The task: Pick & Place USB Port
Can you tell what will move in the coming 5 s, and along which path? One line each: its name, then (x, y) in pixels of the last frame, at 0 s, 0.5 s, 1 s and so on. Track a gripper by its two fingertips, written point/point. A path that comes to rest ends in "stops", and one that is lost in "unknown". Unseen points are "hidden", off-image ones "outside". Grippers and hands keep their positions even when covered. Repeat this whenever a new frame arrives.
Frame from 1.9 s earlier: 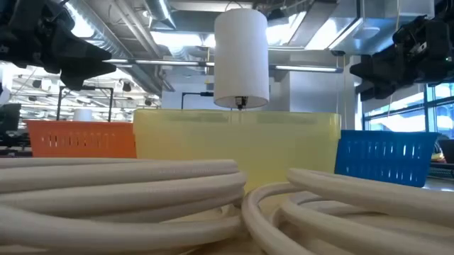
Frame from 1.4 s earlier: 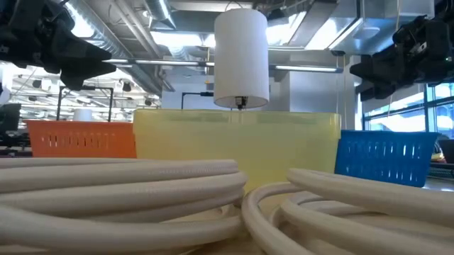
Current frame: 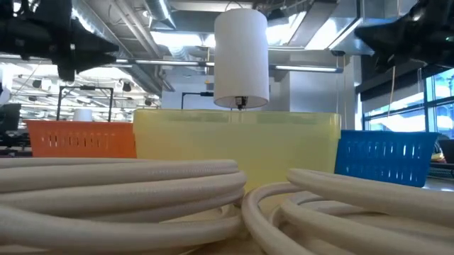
robot's left gripper: (116, 57)/(118, 48) (116, 31)/(118, 23) (121, 44)/(125, 35) (123, 47)/(127, 39) (125, 45)/(128, 37) (123, 42)/(127, 34) (124, 45)/(128, 37) (124, 45)/(128, 37) (125, 46)/(128, 38) (125, 48)/(128, 40) (125, 61)/(128, 52)
robot's right gripper: (352, 34)/(352, 35) (331, 50)/(331, 51) (365, 96)/(367, 96) (361, 130)/(363, 130) (350, 132)/(367, 134) (355, 163)/(371, 168) (362, 172)/(375, 175) (368, 172)/(369, 172) (338, 137)/(338, 137) (317, 92)/(318, 93) (311, 28)/(311, 29)

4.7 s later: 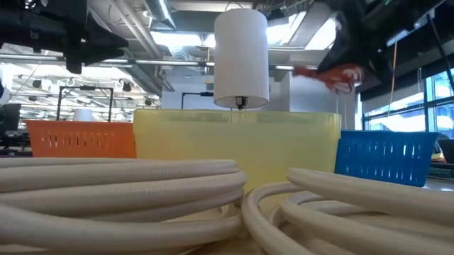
red cable bundle: (331, 77) hidden (316, 7) (345, 87) (338, 109) (338, 123) hidden hidden hidden hidden hidden
robot's left gripper: (125, 53)/(128, 45) (127, 59)/(128, 49) stops
robot's right gripper: (316, 71)/(317, 72) outside (305, 11)/(306, 12) (325, 90)/(327, 90) (321, 111)/(322, 112) (319, 130)/(320, 130) (317, 142)/(318, 142) (314, 144)/(324, 145) (315, 114)/(330, 113) (294, 78)/(305, 75) (269, 89)/(277, 87)

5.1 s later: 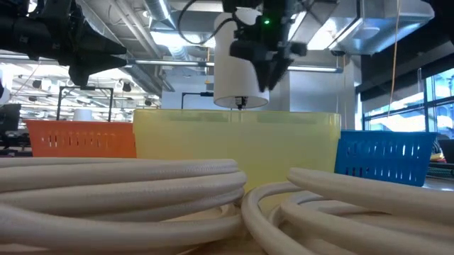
yellow plastic bin: (237, 152) (237, 152) (237, 152) (236, 152) (231, 151) (226, 151) (229, 151) stops
coiled white cable: (353, 216) (353, 216) (353, 216) (353, 216) (353, 216) (353, 216) (363, 218) (370, 220) stops
robot's right gripper: (259, 93)/(267, 92) (251, 115)/(260, 115) (256, 158)/(266, 158) (240, 159)/(250, 161) (245, 162)/(256, 164) (241, 161)/(256, 165) (247, 160)/(247, 160) (236, 140)/(236, 140) (239, 138)/(248, 140) (233, 161)/(252, 163) (239, 167)/(245, 168)

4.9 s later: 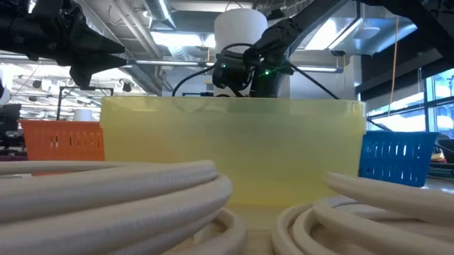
robot's left gripper: (126, 62)/(124, 51) (126, 62)/(124, 51) (126, 62)/(124, 51) (126, 62)/(124, 51) (126, 62)/(124, 51) (126, 62)/(124, 51) (126, 62)/(124, 51) (126, 62)/(124, 51) (126, 63)/(124, 52) (126, 67)/(123, 56) (124, 90)/(127, 88)
robot's right gripper: (241, 169)/(248, 169) (237, 164)/(243, 164) (216, 115)/(221, 116) (236, 50)/(242, 50) (249, 52)/(256, 53) (258, 139)/(263, 138) (257, 169)/(262, 168) (245, 166)/(259, 164) (249, 109)/(268, 105) (275, 60)/(292, 58) (311, 78)/(325, 70)

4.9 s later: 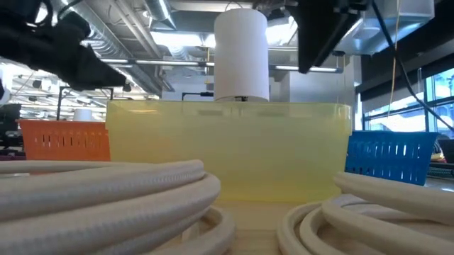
gray cable bundle: hidden hidden hidden hidden hidden (160, 105) (131, 90) (130, 88) (119, 96) hidden hidden
robot's left gripper: (125, 85)/(126, 81) (131, 101)/(134, 103) (135, 143)/(135, 148) (137, 161)/(136, 166) (134, 159)/(134, 159) (145, 110)/(145, 111) (123, 90)/(122, 91) (139, 74)/(137, 75) (133, 78)/(131, 79) (135, 101)/(133, 101) (141, 112)/(140, 112)
robot's right gripper: (302, 73)/(316, 66) (339, 73)/(357, 67) (346, 65)/(364, 62) stops

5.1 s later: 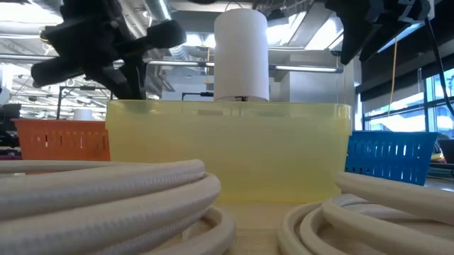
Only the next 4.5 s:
robot's left gripper: (143, 115)/(141, 116) (151, 127)/(149, 128) (154, 140)/(150, 141) (170, 104)/(147, 114) (140, 39)/(131, 36) (91, 89)/(92, 84) (14, 91)/(14, 79) outside outside outside
robot's right gripper: (343, 64)/(361, 61) (343, 64)/(361, 61) (343, 64)/(361, 61) (343, 64)/(361, 61) (354, 68)/(372, 65) (396, 93)/(415, 85) (400, 97)/(420, 88) (400, 95)/(417, 87) (393, 97)/(411, 91) (390, 97)/(407, 94)

